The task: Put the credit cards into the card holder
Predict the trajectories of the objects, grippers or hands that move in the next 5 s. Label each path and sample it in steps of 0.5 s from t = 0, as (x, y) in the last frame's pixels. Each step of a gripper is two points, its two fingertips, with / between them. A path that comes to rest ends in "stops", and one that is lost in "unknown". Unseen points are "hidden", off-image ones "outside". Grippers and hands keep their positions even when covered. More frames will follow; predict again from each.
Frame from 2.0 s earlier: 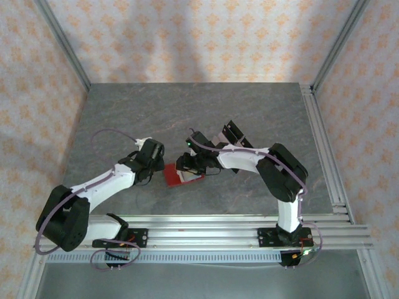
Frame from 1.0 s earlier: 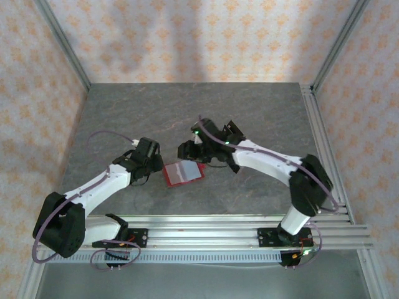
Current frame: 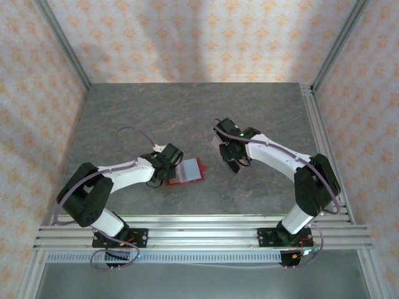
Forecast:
black credit card: (232, 164) (232, 164) (231, 164) (230, 164) (226, 156) (212, 151) (201, 156) (195, 166) (191, 173) stops
robot's left gripper: (160, 171)/(169, 170) (162, 166)/(170, 166) (162, 164)/(171, 163) (162, 164)/(171, 163) (162, 162)/(171, 161) (160, 161)/(168, 161) (161, 162)/(169, 162) (163, 167)/(172, 168) (159, 166)/(167, 168) (159, 164)/(167, 165) (165, 165)/(173, 167)
robot's right gripper: (228, 155)/(235, 153) (232, 161)/(237, 160) (233, 162)/(234, 162) (232, 162)/(232, 162) (229, 154)/(229, 154) (215, 143)/(215, 143) (198, 163)/(198, 163) (195, 171)/(195, 171) stops

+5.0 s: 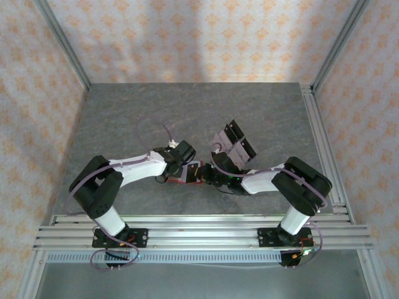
black credit card: (192, 173) (192, 172) (189, 170) (188, 169) (188, 168) (187, 170) stops
robot's right gripper: (197, 173)/(197, 173) (198, 172)/(198, 172) (193, 166)/(193, 166) (191, 169)/(191, 169) (192, 167)/(192, 167) (192, 170)/(192, 170) stops

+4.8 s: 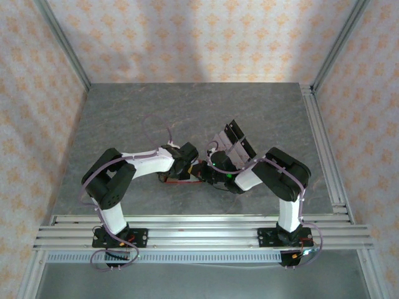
robot's left gripper: (158, 167)/(166, 169) (158, 167)/(165, 169) (158, 167)/(165, 170) (158, 167)/(166, 170) (156, 162)/(164, 163) (153, 167)/(161, 168) (153, 170)/(161, 171) (154, 170)/(162, 171) (154, 171)/(162, 171) (154, 169)/(162, 170) (167, 162)/(175, 163)

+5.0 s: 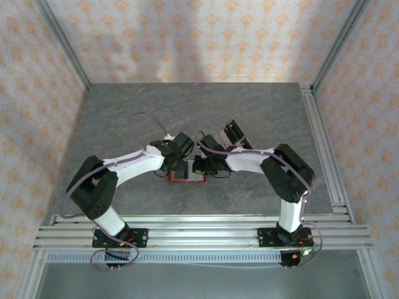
robot's left gripper: (166, 162)/(175, 163) (169, 162)/(177, 163) (156, 168)/(164, 168) stops
robot's right gripper: (195, 170)/(195, 170) (195, 170)/(195, 170) (193, 167)/(193, 167) (189, 166)/(189, 166) (189, 168)/(189, 168) (189, 169)/(189, 169) (185, 170)/(185, 170) (184, 169)/(184, 169) (190, 172)/(190, 172) stops

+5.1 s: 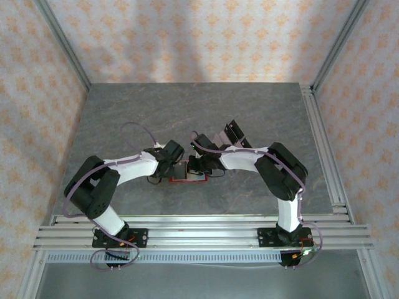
robot's left gripper: (157, 170)/(165, 170) (157, 170)/(165, 170) (156, 170)/(164, 170) (151, 168)/(159, 168) (151, 168)/(159, 168) (152, 169)/(160, 169) (152, 169)/(160, 169) (151, 164)/(160, 164) (145, 166)/(163, 163) stops
robot's right gripper: (189, 171)/(189, 171) (185, 171)/(185, 171) (184, 171)/(184, 171) (187, 169)/(187, 169) (185, 168)/(185, 168) (182, 169)/(182, 169) (181, 169)/(181, 169) (192, 164)/(198, 165) (200, 170)/(210, 173) (194, 170)/(204, 175) (189, 169)/(199, 173)

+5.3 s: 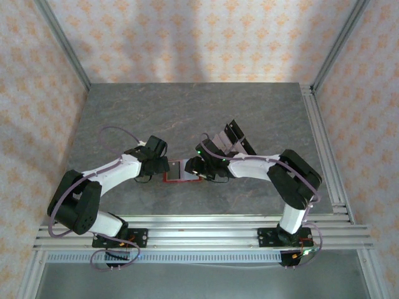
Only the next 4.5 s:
robot's left gripper: (144, 169)/(163, 165) (145, 171)/(163, 167) (145, 171)/(163, 167) (132, 170)/(151, 164) (134, 169)/(153, 163) (152, 168)/(171, 167) (149, 169)/(168, 168) stops
robot's right gripper: (188, 170)/(197, 173) (186, 170)/(195, 174) (181, 165)/(189, 168) (168, 167)/(176, 170) (173, 161)/(181, 163) (221, 147)/(230, 148) (222, 145)/(228, 144) (220, 142)/(225, 140) stops

